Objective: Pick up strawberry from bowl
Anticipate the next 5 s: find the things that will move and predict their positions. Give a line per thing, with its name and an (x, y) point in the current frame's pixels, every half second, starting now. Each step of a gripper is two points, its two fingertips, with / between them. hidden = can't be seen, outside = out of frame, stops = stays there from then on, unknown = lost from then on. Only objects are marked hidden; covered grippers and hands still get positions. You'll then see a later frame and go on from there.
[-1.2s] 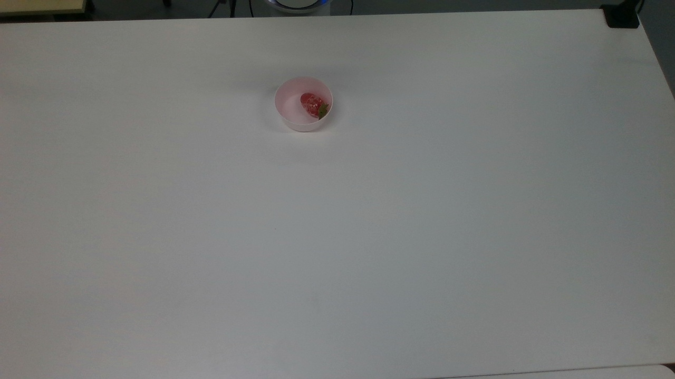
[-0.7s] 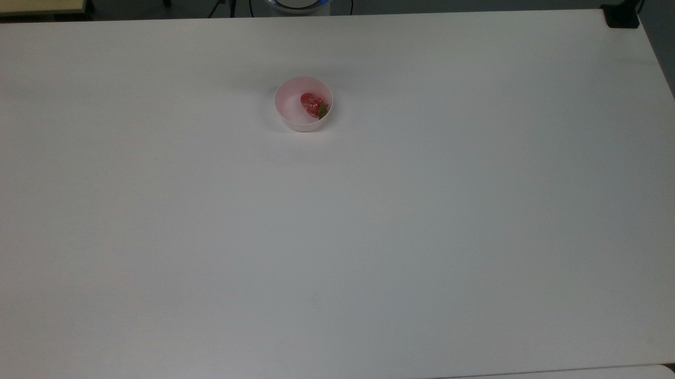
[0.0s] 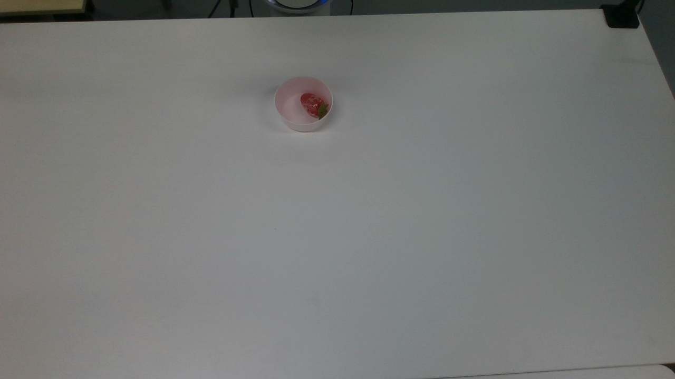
red strawberry: (314, 105) (314, 105) (314, 105) (314, 105) (314, 105) hidden hidden hidden (259, 97) (189, 111) (161, 142)
gripper: (171, 4)/(232, 3) (222, 52)/(270, 35) (275, 78)/(296, 68) (294, 94)/(318, 80) (293, 110)/(318, 95) (293, 117)/(315, 104) (295, 116)/(310, 108) (293, 115)/(309, 107) (251, 99)/(269, 92) (170, 108)/(190, 105) (155, 151)/(175, 151)

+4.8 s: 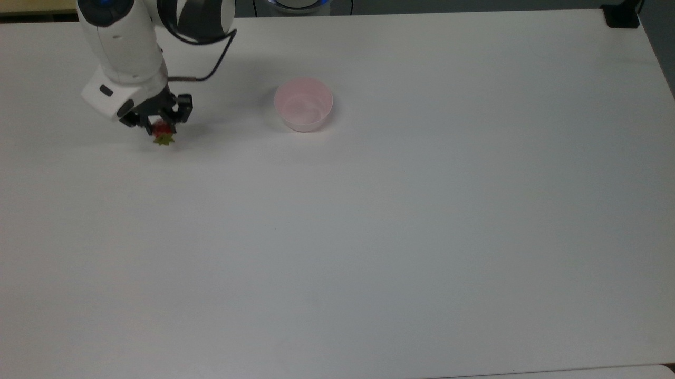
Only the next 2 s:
red strawberry: (162, 132) (159, 153) (148, 163) stops
gripper: (153, 130)/(173, 129) (153, 159)/(174, 159) (127, 143)/(175, 149) (150, 68)/(204, 78) outside

